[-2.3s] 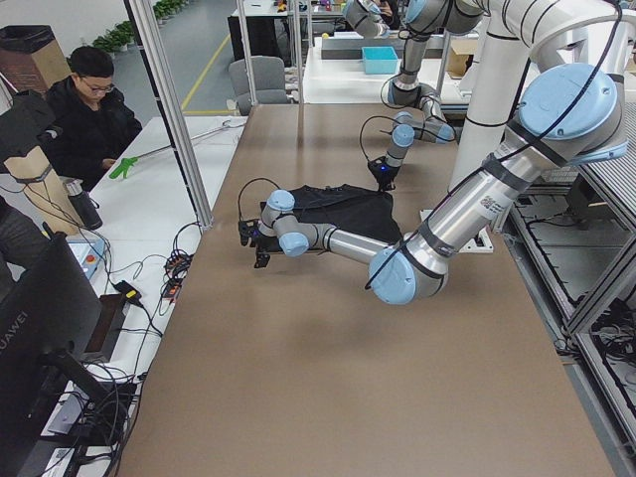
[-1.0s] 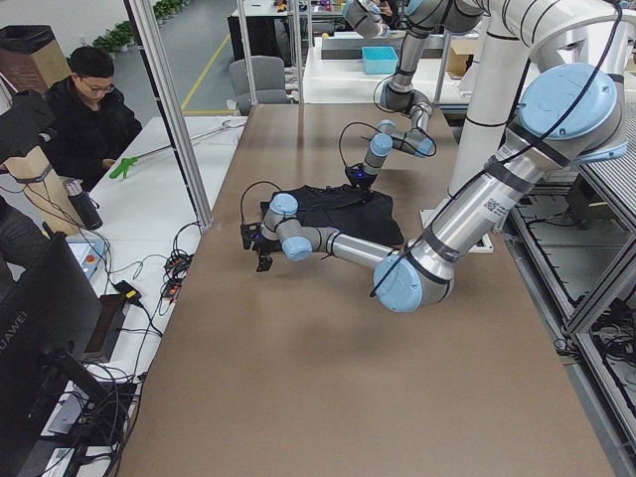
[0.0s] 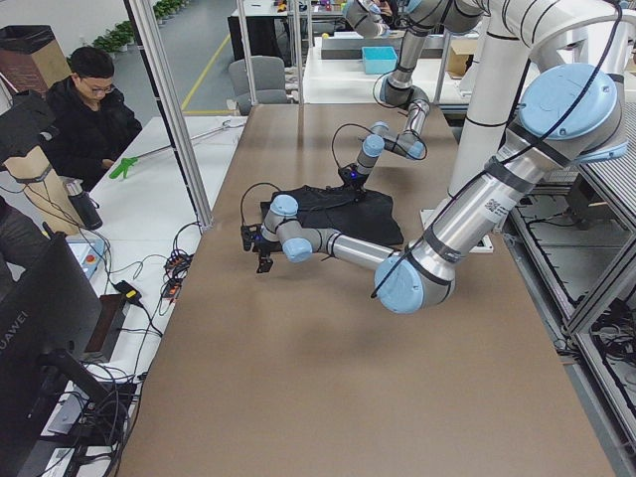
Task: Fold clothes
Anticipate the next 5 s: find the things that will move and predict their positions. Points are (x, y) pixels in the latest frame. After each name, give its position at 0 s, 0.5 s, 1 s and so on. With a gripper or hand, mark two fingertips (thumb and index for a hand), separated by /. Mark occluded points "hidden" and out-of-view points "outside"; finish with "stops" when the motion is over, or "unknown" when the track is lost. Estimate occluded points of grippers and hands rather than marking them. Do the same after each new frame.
right gripper: (355, 200)/(361, 198) (351, 187)/(357, 186) (337, 196)/(343, 194) (324, 205)/(330, 203) (330, 202)/(335, 201) (340, 198)/(343, 198) (350, 196)/(353, 197) (361, 197)/(364, 198) (372, 197)/(375, 198) (378, 196)/(381, 197) (380, 193)/(383, 194)

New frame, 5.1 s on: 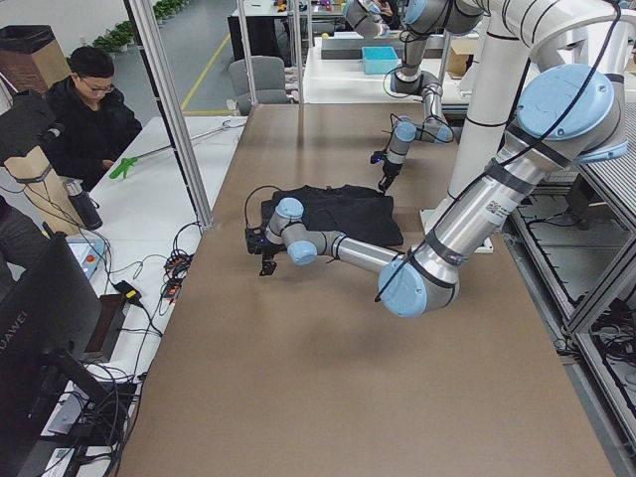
black T-shirt: (334, 218) (334, 218) (334, 218) (334, 218) (334, 218) (334, 218) (334, 217) (335, 215) (325, 215) (306, 218) (299, 218)
left gripper: (260, 275)/(269, 274) (316, 264)/(323, 262) (369, 253)/(374, 250) (382, 250)/(387, 248) (396, 248)/(400, 245) (407, 245)/(410, 243) (406, 239)/(408, 238) (401, 225)/(403, 224) (360, 219)/(363, 218) (287, 220)/(290, 219) (264, 233)/(267, 232)
right gripper: (381, 193)/(384, 194) (385, 191)/(388, 192) (390, 190)/(393, 191) (390, 190)/(393, 191) (390, 191)/(393, 192) (390, 191)/(392, 192) (389, 187)/(391, 188) (386, 176)/(388, 177) (358, 175)/(360, 176) (309, 183)/(311, 184) (290, 184)/(292, 185)
person's hand: (112, 161)/(114, 165) (112, 161)/(114, 165) (112, 161)/(114, 165) (111, 162)/(112, 166) (110, 162)/(111, 167) (107, 165)/(106, 171) (97, 173)/(94, 183) (99, 170)/(98, 180) outside outside outside

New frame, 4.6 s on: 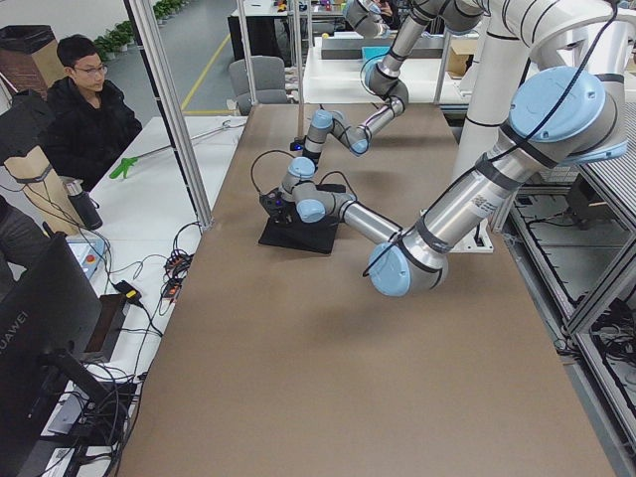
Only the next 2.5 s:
left gripper: (276, 221)/(279, 220) (262, 235)/(266, 234) (249, 252)/(254, 251) (235, 274)/(242, 273) (210, 338)/(216, 340) (196, 375)/(201, 379)
right gripper: (301, 184)/(303, 185) (289, 183)/(291, 184) (283, 174)/(285, 176) (277, 164)/(281, 166) (279, 142)/(285, 141) (280, 129)/(287, 126)
person's hand: outside outside outside (118, 145)/(121, 152) (121, 156)/(128, 163) (123, 162)/(132, 169)

